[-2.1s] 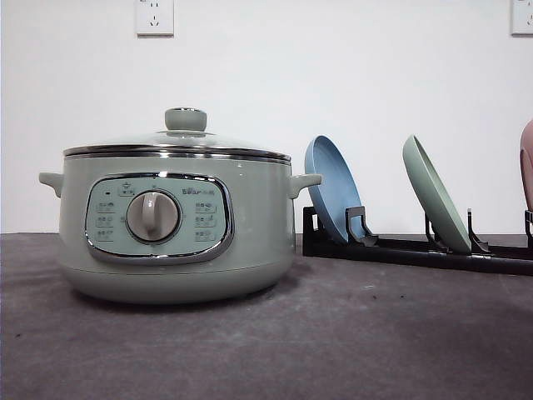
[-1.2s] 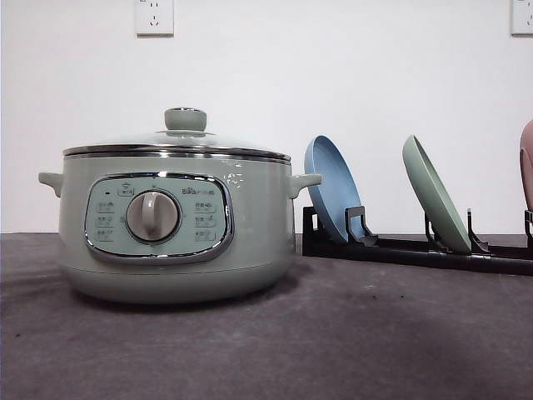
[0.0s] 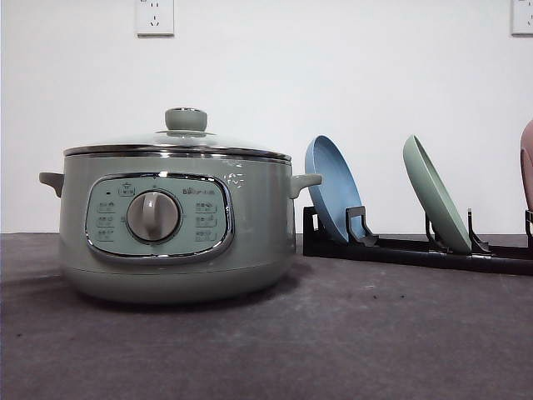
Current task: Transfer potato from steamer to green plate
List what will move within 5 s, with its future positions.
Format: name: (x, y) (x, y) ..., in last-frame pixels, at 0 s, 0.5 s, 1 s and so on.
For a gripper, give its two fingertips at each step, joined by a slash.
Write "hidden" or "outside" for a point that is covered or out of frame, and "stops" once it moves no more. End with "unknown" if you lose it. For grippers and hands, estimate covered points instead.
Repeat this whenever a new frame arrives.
green plate: (436, 195) (436, 195) (436, 195) (436, 195) (436, 195) (436, 195) (436, 195) (435, 191) (430, 171) (437, 67) (461, 10)
right gripper: outside outside outside outside (385, 40)/(439, 82) (385, 107)/(436, 137) (387, 124)/(425, 144) (393, 135)/(418, 144) (398, 120)/(412, 117) outside outside

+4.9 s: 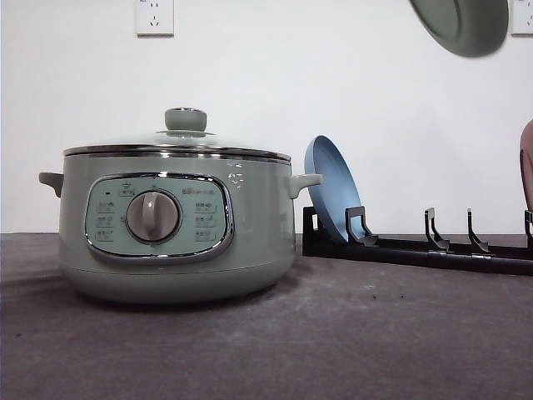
green plate: (459, 12) (468, 3) (451, 105) (450, 217) (450, 304) (448, 325) (448, 332) stops
left gripper: outside outside outside outside outside outside outside outside outside (145, 97)/(212, 80) (160, 119)/(225, 104)
right gripper: outside outside (404, 80)/(416, 70) (403, 212)/(415, 199) (389, 276)/(408, 266) (319, 110)/(380, 132) outside outside outside outside outside

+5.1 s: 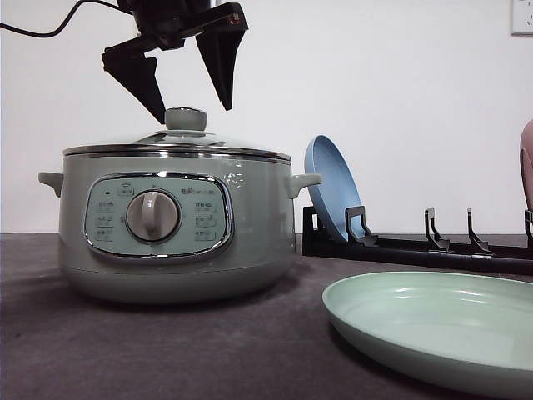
glass steamer lid with knob: (178, 140) (178, 140) (178, 140) (181, 128) (183, 89) (152, 66) (95, 71) (37, 75) (13, 77) stops
left gripper: (163, 123)/(228, 109) (164, 127)/(218, 116) (167, 122)/(205, 119) (170, 104)/(207, 101) (170, 61)/(206, 57) (136, 38)/(173, 34) (78, 40)/(115, 40) (19, 43)/(58, 46) (0, 43)/(33, 47) stops
right gripper: outside outside outside outside outside outside outside outside (311, 4)/(367, 16) (174, 62)/(223, 92) (145, 145)/(190, 154)

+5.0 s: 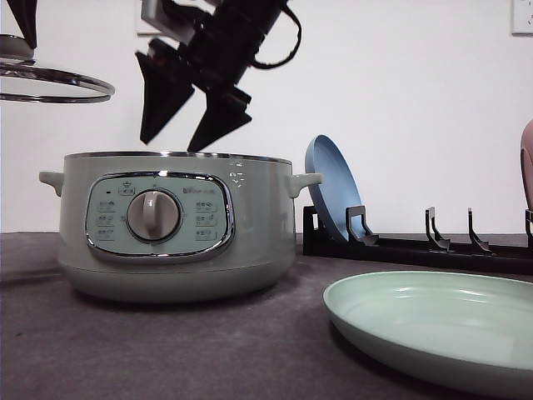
orange-brown potato: hidden hidden hidden hidden hidden (261, 2) hidden (503, 186) (484, 272) (479, 298) (478, 303)
right gripper: (144, 143)/(189, 152) (158, 176)/(197, 179) (156, 197)/(188, 200) (157, 200)/(181, 200) (177, 185)/(205, 185) outside outside (477, 187)/(528, 178) (442, 267)/(502, 259) (430, 288)/(488, 278) (430, 109)/(505, 135)

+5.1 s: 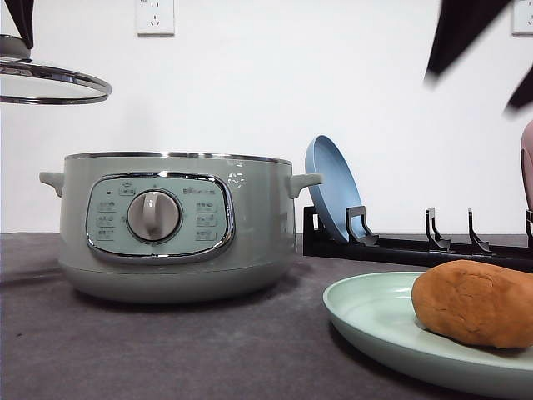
glass steamer lid with knob: (11, 78) (14, 77) (43, 75) (118, 69) (146, 73) (166, 84) (169, 116) (175, 129) (180, 138) stops
left gripper: (0, 44)/(30, 48) (3, 44)/(35, 48) (28, 46)/(68, 46) (105, 38)/(144, 38) (131, 39)/(173, 40) (152, 49)/(194, 51) (158, 86)/(198, 84) (165, 102)/(204, 100) (170, 117)/(207, 115) (171, 123)/(209, 120) (154, 74)/(201, 64)

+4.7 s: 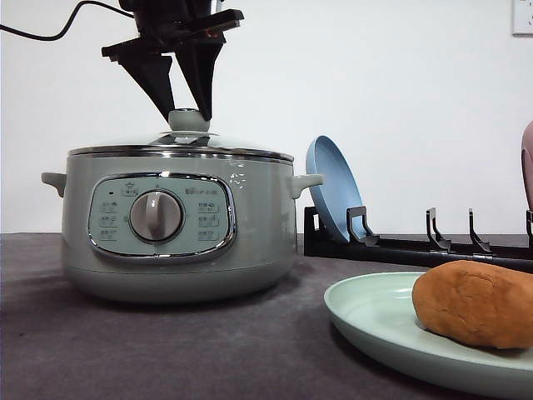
left gripper: (172, 123)/(209, 120) (145, 50)/(197, 35) outside outside outside outside outside outside outside outside outside

